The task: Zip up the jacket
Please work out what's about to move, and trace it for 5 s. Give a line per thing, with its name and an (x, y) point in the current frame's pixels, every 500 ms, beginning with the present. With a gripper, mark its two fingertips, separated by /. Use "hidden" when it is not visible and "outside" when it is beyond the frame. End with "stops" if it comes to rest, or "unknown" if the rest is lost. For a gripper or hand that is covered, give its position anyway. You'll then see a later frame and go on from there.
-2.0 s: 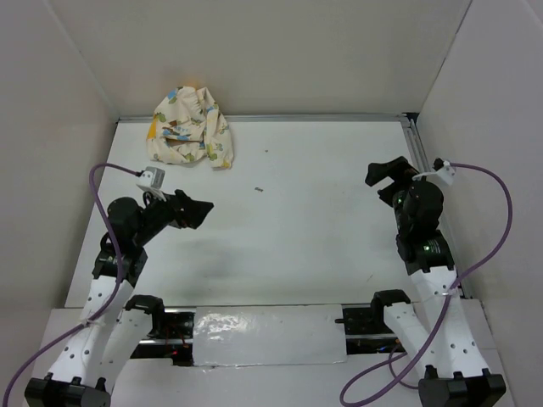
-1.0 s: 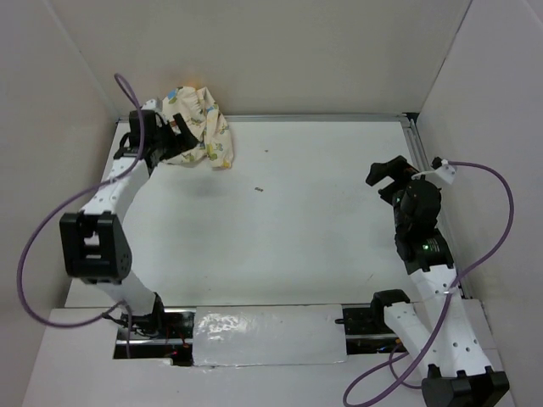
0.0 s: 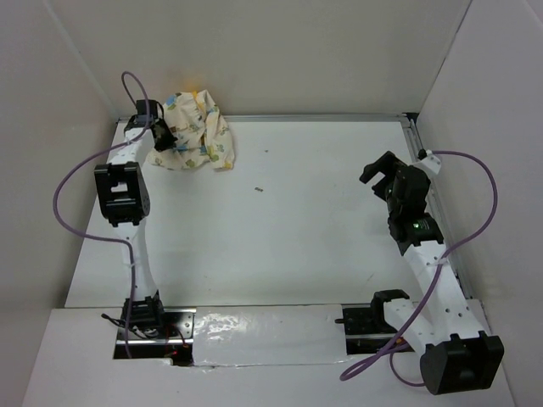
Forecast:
yellow and cream patterned hooded jacket: (192, 133) (242, 167) (274, 216) (276, 219) (263, 215) (257, 212) (253, 209) (253, 209) stops
robot's left gripper: (174, 145)/(174, 145) (252, 158)/(255, 159) (212, 200)/(237, 201) (198, 200)/(220, 192) (210, 186)/(210, 186) (186, 166)/(186, 166) (177, 186)/(196, 175) (192, 218)/(211, 209) (180, 225)/(199, 210) (191, 214)/(191, 214) (186, 195)/(206, 184)
robot's right gripper: (368, 167)/(391, 183) (358, 171)/(379, 188) (335, 185)/(357, 194) (298, 195)/(322, 202) (297, 197)/(304, 199) (337, 159)/(337, 159) (345, 198)/(367, 213) (313, 197)/(340, 206) (276, 254)/(303, 249) (292, 246)/(296, 245) (289, 220)/(289, 220)

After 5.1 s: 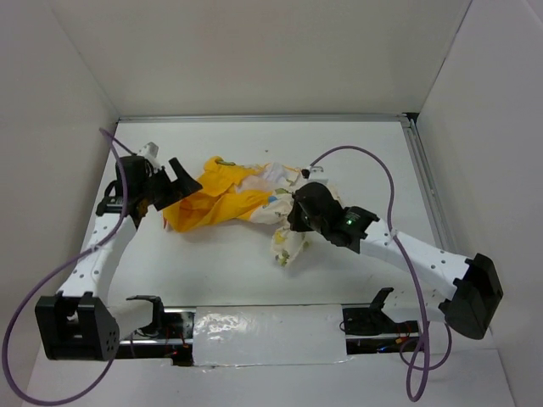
yellow and cream patterned hooded jacket: (252, 204) (253, 206) (258, 173) (255, 150) (251, 170) (280, 134) (280, 136) (253, 194) (259, 201) (255, 201) (258, 193)
robot's left gripper: (179, 197)/(200, 186) (174, 238)/(194, 221) (189, 139)/(189, 139) (181, 99)/(181, 99) (173, 122)/(173, 122) (207, 76)/(207, 76) (197, 118)/(197, 118) (168, 165)/(189, 156) (222, 225)/(238, 219) (236, 210)/(253, 202) (252, 146)/(267, 142)
robot's right gripper: (290, 218)/(290, 218) (291, 223)/(291, 223) (314, 155)/(314, 155) (344, 124)/(344, 124) (318, 171)/(318, 171) (375, 44)/(375, 44) (321, 142)/(321, 142) (248, 230)/(274, 216) (298, 189)/(324, 196) (290, 217)/(315, 223) (210, 274)/(232, 261)

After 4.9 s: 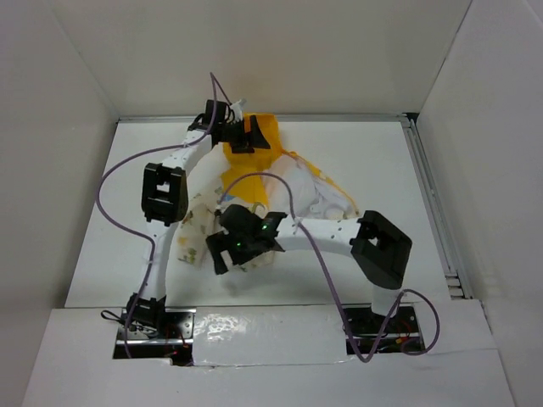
yellow and cream patterned hooded jacket: (260, 192) (249, 198) (249, 198) (249, 199) (237, 210) (232, 215) (232, 215) (236, 212) (267, 195) (271, 190) (272, 189)
robot's left gripper: (253, 151)/(268, 146) (206, 146)/(224, 143) (226, 216)/(244, 212) (229, 226)/(247, 222) (217, 227)/(237, 220) (214, 232)/(234, 224) (240, 250)/(257, 249) (263, 254)/(263, 254) (274, 244)/(274, 244) (255, 243)/(273, 243) (238, 213)/(258, 213)
robot's right gripper: (218, 271)/(242, 259) (292, 195)/(318, 201) (323, 205)/(348, 209) (328, 200)/(328, 200) (248, 243)/(258, 239) (257, 232)/(281, 226) (275, 158)/(299, 166) (286, 170)/(287, 170) (332, 141)/(332, 141) (324, 137)/(342, 145) (292, 206)/(319, 211)

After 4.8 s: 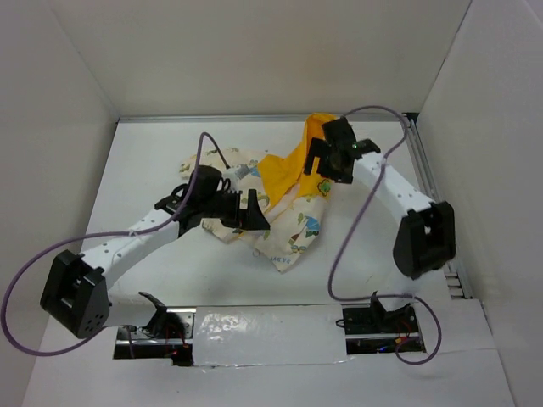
yellow and cream patterned hooded jacket: (271, 189) (273, 188) (264, 180) (266, 174) stops
robot's left gripper: (250, 222)/(269, 225) (231, 216)/(251, 211) (232, 234)/(249, 227) (253, 251)/(270, 251) (251, 243)/(270, 243) (250, 243)/(269, 243) (254, 234)/(276, 234) (250, 232)/(276, 237) (254, 229)/(280, 238) (257, 228)/(271, 232) (267, 233)/(267, 233)
robot's right gripper: (308, 174)/(335, 180) (273, 235)/(299, 238) (295, 214)/(320, 223) (320, 191)/(345, 196) (296, 192)/(321, 194) (303, 203)/(307, 203) (311, 207)/(311, 207) (311, 209)/(311, 209) (311, 209)/(311, 209) (310, 208)/(310, 208) (303, 213)/(303, 213)

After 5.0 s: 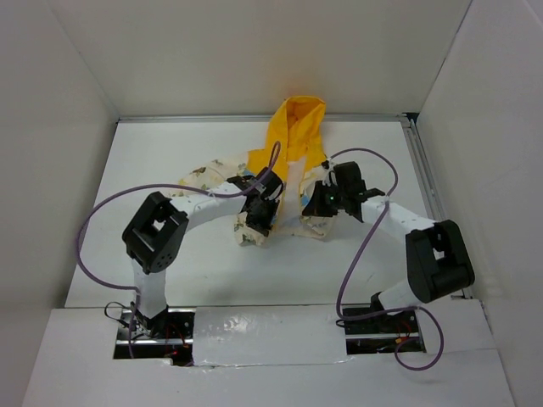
yellow and cream patterned hooded jacket: (268, 175) (277, 181) (281, 187) (278, 191) (276, 195) (276, 199) (277, 203) (277, 205) stops
robot's left gripper: (267, 233)/(267, 233) (267, 216)/(267, 216) (276, 208)/(276, 208) (278, 203)/(278, 203) (276, 201)/(276, 201) (269, 201)/(269, 201) (268, 199)/(268, 199) (280, 199)/(280, 199) (280, 206)/(280, 206) (294, 209)/(294, 209) (274, 212)/(274, 212)
robot's right gripper: (303, 213)/(303, 213) (291, 214)/(291, 214) (282, 215)/(282, 215) (287, 209)/(287, 209) (286, 212)/(286, 212) (300, 186)/(300, 186) (292, 194)/(292, 194) (284, 206)/(284, 206) (285, 193)/(285, 193) (282, 195)/(282, 195) (309, 181)/(309, 181)

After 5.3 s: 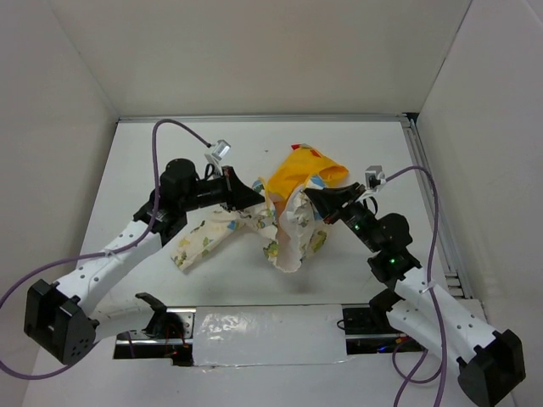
robot's left gripper: (265, 197)/(265, 197) (270, 197)/(270, 197) (271, 203)/(271, 203) (274, 200)/(274, 200) (276, 198)/(276, 198) (277, 198)/(277, 198) (278, 200)/(278, 200) (279, 203)/(279, 203) (283, 208)/(283, 208) (284, 222)/(286, 225) (283, 223)/(284, 226)
robot's right gripper: (307, 187)/(307, 187) (290, 199)/(290, 199) (287, 205)/(287, 205) (288, 205)/(288, 205) (288, 205)/(288, 205) (288, 204)/(288, 204) (288, 202)/(288, 202) (289, 201)/(289, 201) (292, 200)/(292, 200) (288, 205)/(288, 205) (287, 209)/(287, 209)

